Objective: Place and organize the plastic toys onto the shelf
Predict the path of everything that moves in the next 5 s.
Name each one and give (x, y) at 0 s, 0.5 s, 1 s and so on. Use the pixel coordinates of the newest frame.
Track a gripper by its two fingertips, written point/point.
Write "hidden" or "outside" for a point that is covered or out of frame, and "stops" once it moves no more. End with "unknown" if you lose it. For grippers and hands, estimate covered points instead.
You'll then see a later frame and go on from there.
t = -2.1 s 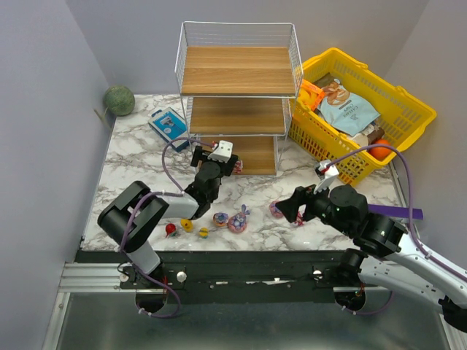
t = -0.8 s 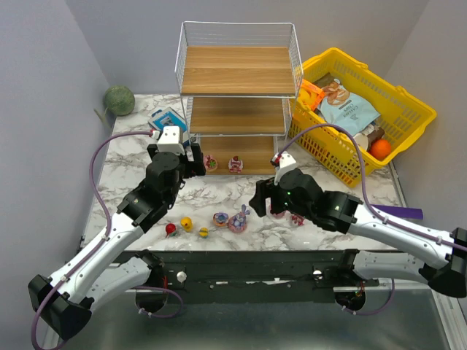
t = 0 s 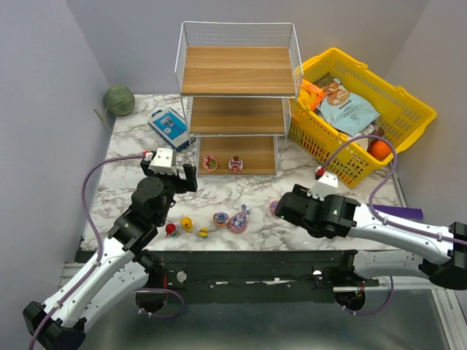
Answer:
robot's right gripper: (289, 207)/(310, 215) (302, 214)/(318, 224) (294, 213)/(308, 220) (294, 212)/(307, 218) (295, 212)/(305, 216) (302, 202)/(313, 206) (285, 171)/(296, 172) (254, 169)/(264, 167) (249, 171)/(258, 167) (245, 168)/(255, 165) (252, 179)/(261, 176)

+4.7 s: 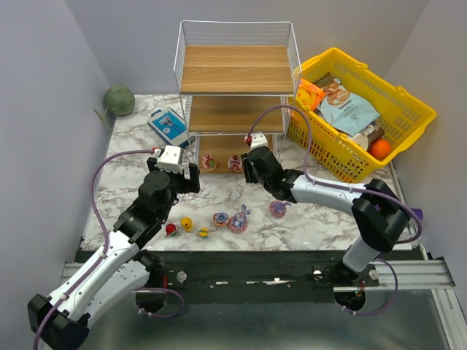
robot's right gripper: (246, 169)/(256, 166) (252, 180)/(262, 177) (253, 175)/(263, 173) (258, 167)/(268, 165) (258, 164)/(268, 162) (258, 159)/(267, 158) (256, 158)/(266, 156) (256, 156)/(265, 154) (254, 156)/(268, 154) (256, 158)/(271, 156) (262, 159)/(267, 159)

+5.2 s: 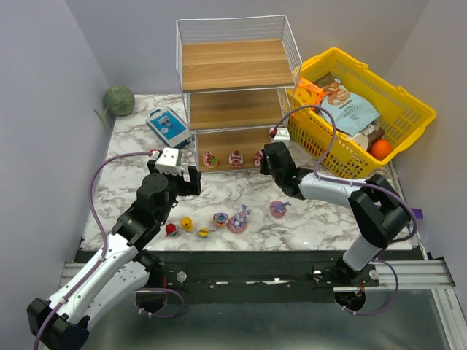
robot's right gripper: (263, 160)/(264, 160) (259, 167)/(259, 167) (258, 168)/(258, 168) (260, 169)/(260, 169) (256, 159)/(256, 159) (261, 174)/(261, 174) (258, 169)/(258, 169) (258, 168)/(258, 168) (255, 161)/(255, 161) (256, 162)/(256, 162) (259, 160)/(259, 160)

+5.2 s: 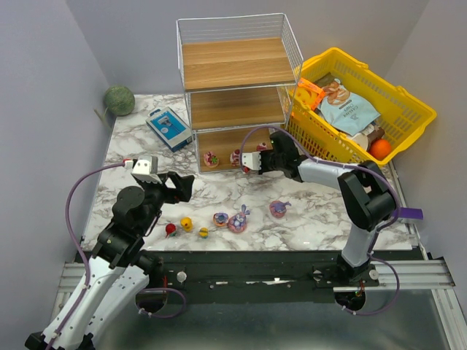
robot's right gripper: (259, 158)/(259, 158) (256, 154)/(256, 154) (245, 167)/(245, 167) (240, 169)/(240, 169) (239, 168)/(239, 168) (239, 166)/(239, 166) stops

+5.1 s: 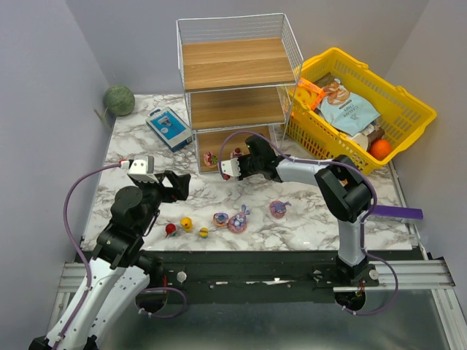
purple bunny toy on pink base: (278, 209) (278, 209) (278, 209) (278, 209) (278, 209) (277, 208) (275, 204) (272, 188) (261, 133) (261, 113) (259, 113)
robot's right gripper: (236, 165)/(236, 165) (233, 168)/(233, 168) (235, 184)/(242, 173) (270, 189)/(290, 186) (277, 212)/(294, 212) (272, 207)/(286, 207) (274, 204)/(282, 204) (273, 187)/(281, 187) (262, 132)/(271, 131) (260, 109)/(269, 108) (257, 112)/(266, 111)

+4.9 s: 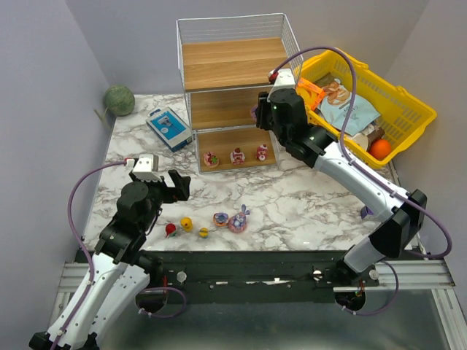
purple bunny toy on pink base: (259, 113) (260, 112) (262, 111) hidden hidden (263, 108) stops
robot's right gripper: (258, 111)/(267, 110) (259, 110)/(268, 109) (261, 107)/(270, 107) (260, 106)/(271, 107) (258, 101)/(269, 102) (266, 102)/(276, 103) (266, 114)/(266, 114) (266, 116)/(266, 116) (271, 113)/(271, 113) (271, 119)/(275, 119) (240, 195)/(257, 189)

